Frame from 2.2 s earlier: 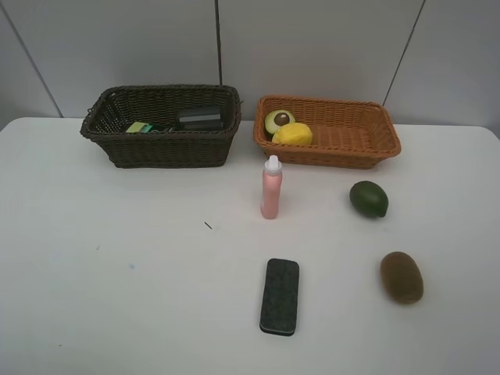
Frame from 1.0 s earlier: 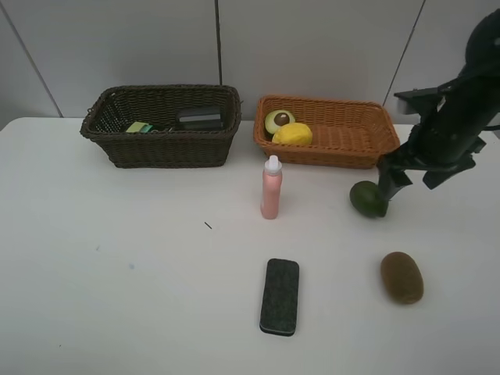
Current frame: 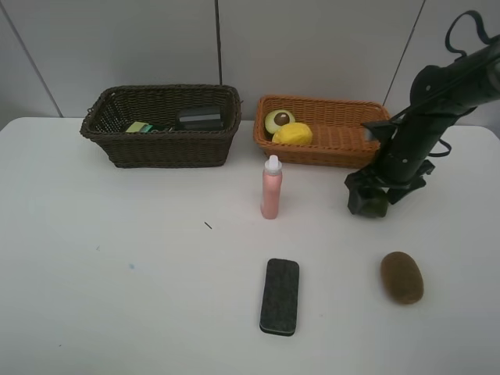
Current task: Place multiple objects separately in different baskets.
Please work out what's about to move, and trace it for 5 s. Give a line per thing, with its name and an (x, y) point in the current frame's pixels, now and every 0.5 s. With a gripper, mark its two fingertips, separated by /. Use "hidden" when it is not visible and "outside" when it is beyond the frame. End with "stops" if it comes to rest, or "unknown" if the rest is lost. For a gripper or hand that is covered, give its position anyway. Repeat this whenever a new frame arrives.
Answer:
dark green lime: (369, 199) (371, 178) (366, 131) (350, 121) (317, 123) hidden (312, 123) stops
pink bottle with white cap: (271, 188) (271, 188) (271, 188) (271, 188) (271, 188) (271, 188) (271, 188) (270, 173) (268, 152) (232, 119) (211, 121)
black robot gripper: (353, 213)/(392, 203) (354, 188)/(386, 181) (350, 138)/(381, 135) (350, 135)/(391, 132) (322, 133)/(372, 129) (247, 158)/(306, 153) (243, 180)/(297, 171) (249, 173)/(291, 163) (254, 152)/(282, 144) (218, 119)/(240, 117) (182, 103)/(219, 107)

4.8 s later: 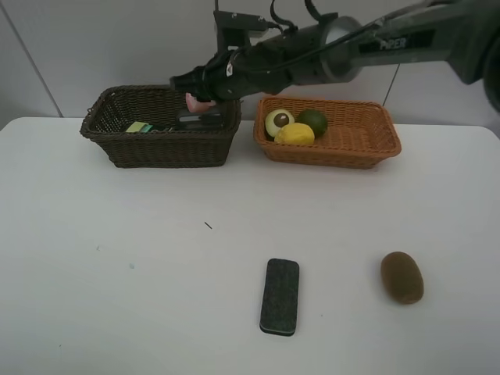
pink bottle with white cap: (204, 99) (213, 126) stops
black and blue board eraser: (280, 297) (280, 297) (280, 297) (280, 297) (280, 297) (280, 297) (280, 297) (280, 297) (279, 275) (228, 163) (178, 90)
black robot gripper: (190, 99)/(209, 102) (196, 113)/(238, 113) (229, 149)/(280, 144) (242, 226)/(301, 220) (236, 295)/(297, 288) (245, 296)/(304, 291) (253, 299)/(306, 295) (259, 304)/(303, 301) (260, 285)/(300, 280) (212, 164)/(247, 163) (167, 90)/(194, 91)

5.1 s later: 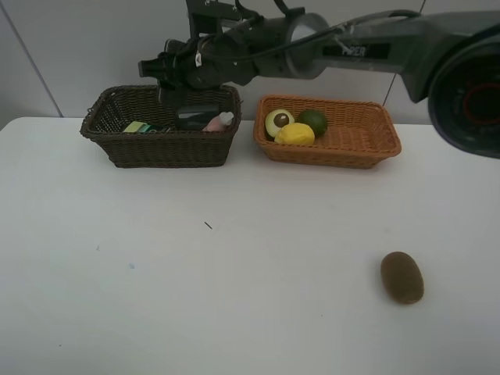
black and blue board eraser: (173, 87) (147, 124) (146, 131) stops
brown kiwi: (402, 277) (402, 277) (402, 277) (402, 277) (402, 277) (395, 278) (388, 277) (384, 273) (385, 249) (377, 186) (358, 112)
black robot gripper: (162, 87)/(189, 88) (167, 97)/(212, 98) (254, 121)/(306, 116) (334, 190)/(395, 180) (365, 263)/(429, 252) (360, 297)/(421, 285) (356, 309)/(413, 295) (359, 305)/(399, 296) (365, 285)/(401, 277) (361, 217)/(396, 209) (343, 130)/(373, 126)

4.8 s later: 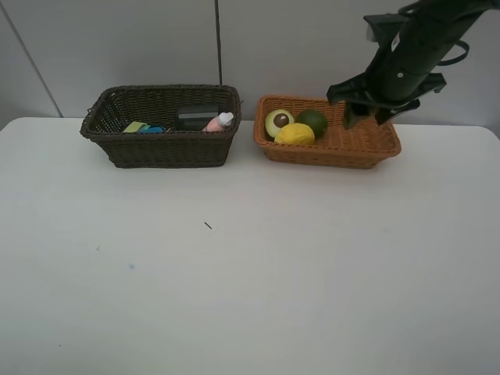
brown kiwi: (362, 110) (352, 116) (356, 120) (360, 124) stops
black robot gripper: (348, 128)/(380, 123) (339, 133)/(366, 129) (372, 108)/(418, 104) (403, 85)/(468, 80) outside outside outside outside outside outside outside

